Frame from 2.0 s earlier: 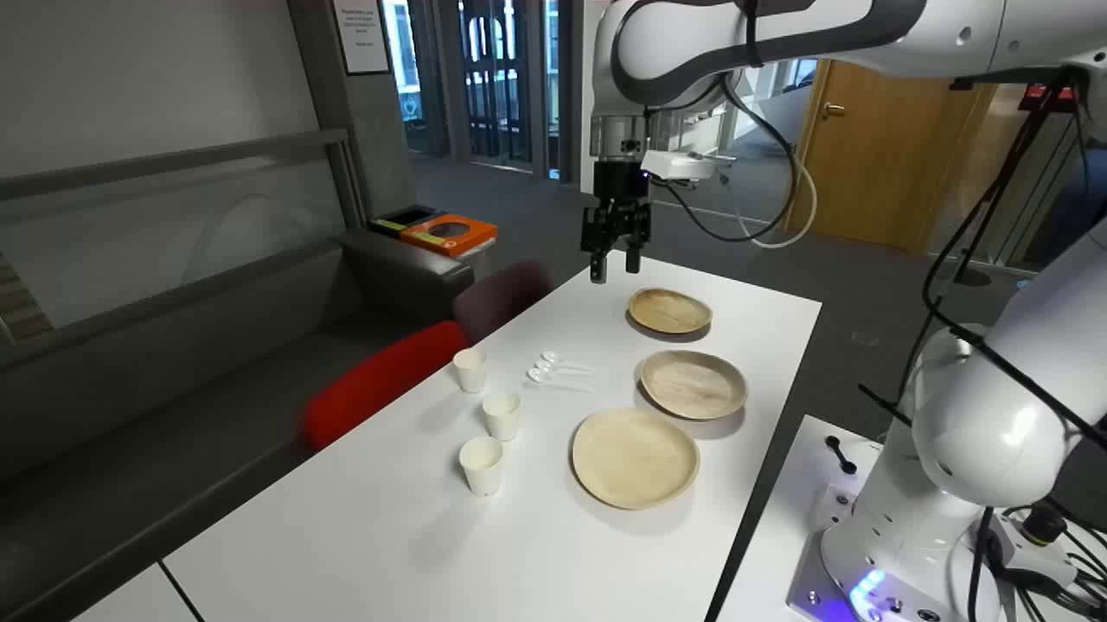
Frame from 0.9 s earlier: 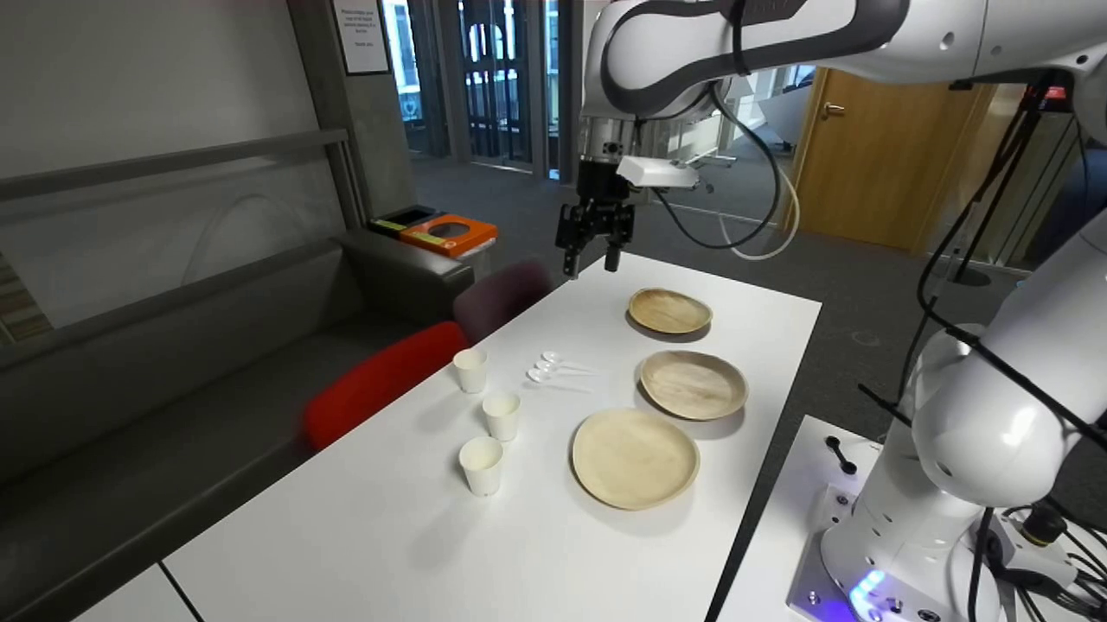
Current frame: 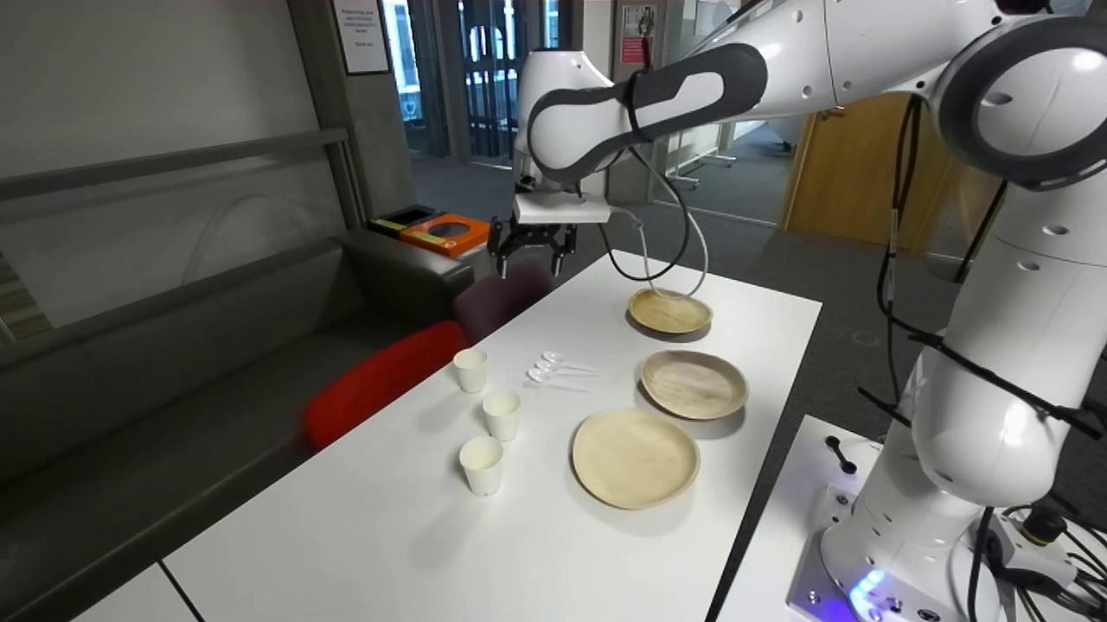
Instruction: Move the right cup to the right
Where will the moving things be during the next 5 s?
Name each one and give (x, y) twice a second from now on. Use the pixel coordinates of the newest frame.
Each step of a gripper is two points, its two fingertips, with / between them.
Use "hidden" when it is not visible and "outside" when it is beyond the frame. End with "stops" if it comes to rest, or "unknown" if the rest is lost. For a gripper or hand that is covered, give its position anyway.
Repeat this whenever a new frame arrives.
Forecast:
gripper: (552, 273)/(506, 276) (551, 274)/(504, 276) (537, 291)/(491, 295) (542, 319)/(499, 327) (552, 340)/(513, 355) (551, 341)/(512, 357) (549, 357)/(512, 376) (547, 376)/(512, 396) (545, 377)/(511, 397) (544, 380)/(511, 400) (543, 386)/(510, 407)

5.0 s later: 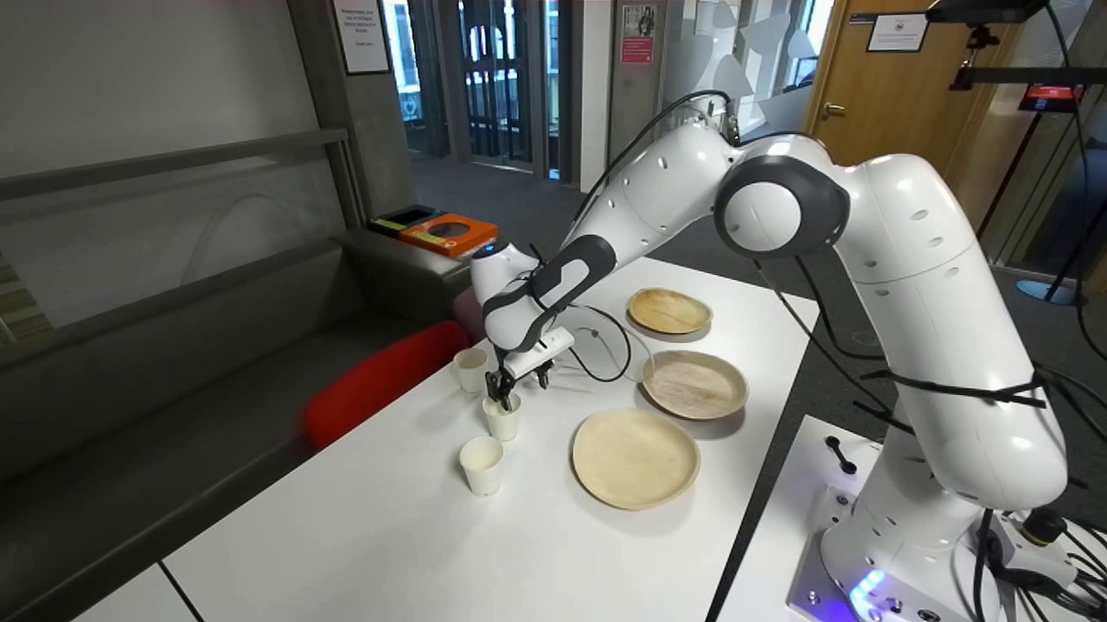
white paper cup: (502, 416) (502, 416) (510, 413) (511, 404) (528, 378) (547, 357) (568, 344) (594, 334) (611, 332) stops
gripper: (543, 386)/(510, 407) (538, 392)/(515, 407) (529, 400)/(525, 402) (527, 392)/(526, 393) (545, 366)/(543, 367) (565, 348)/(564, 348) (584, 340)/(583, 340) (613, 329)/(612, 329) (628, 329)/(626, 329) stops

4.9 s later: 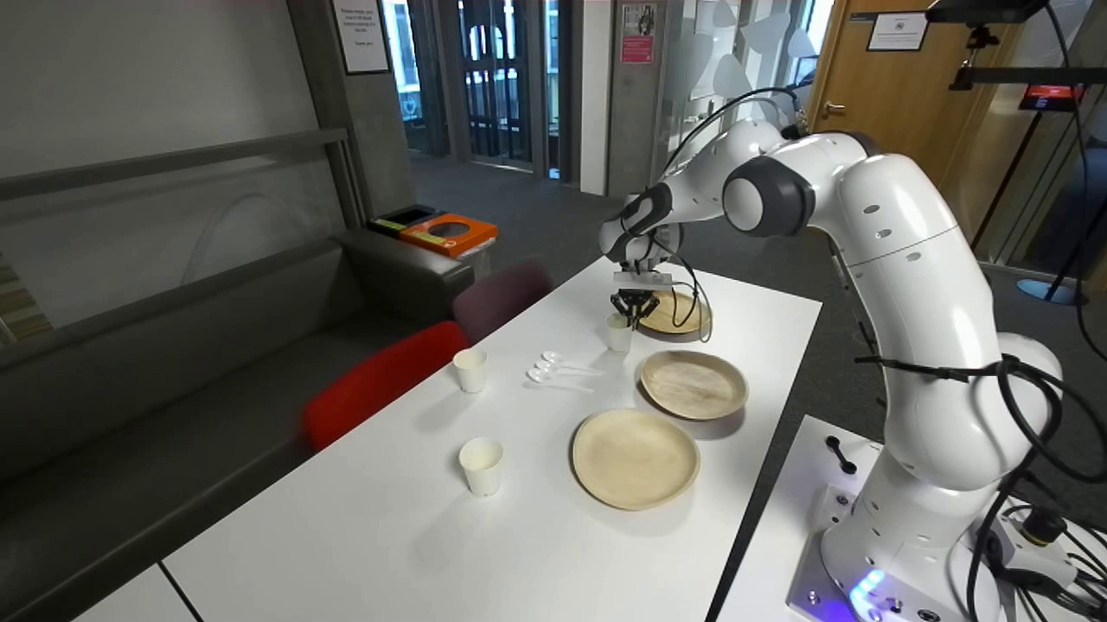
white paper cup: (619, 335) (622, 335) (628, 336) (633, 337) (638, 339) (641, 338) (648, 335) stops
gripper: (634, 330)/(633, 330) (637, 331)/(636, 330) (641, 331)/(639, 331) (649, 334)/(648, 334) (654, 335)/(653, 335) (658, 334)/(656, 334) (664, 332)/(662, 332) (665, 331)/(663, 331) (675, 335)/(661, 333) (683, 332)/(652, 329) (679, 319)/(646, 316)

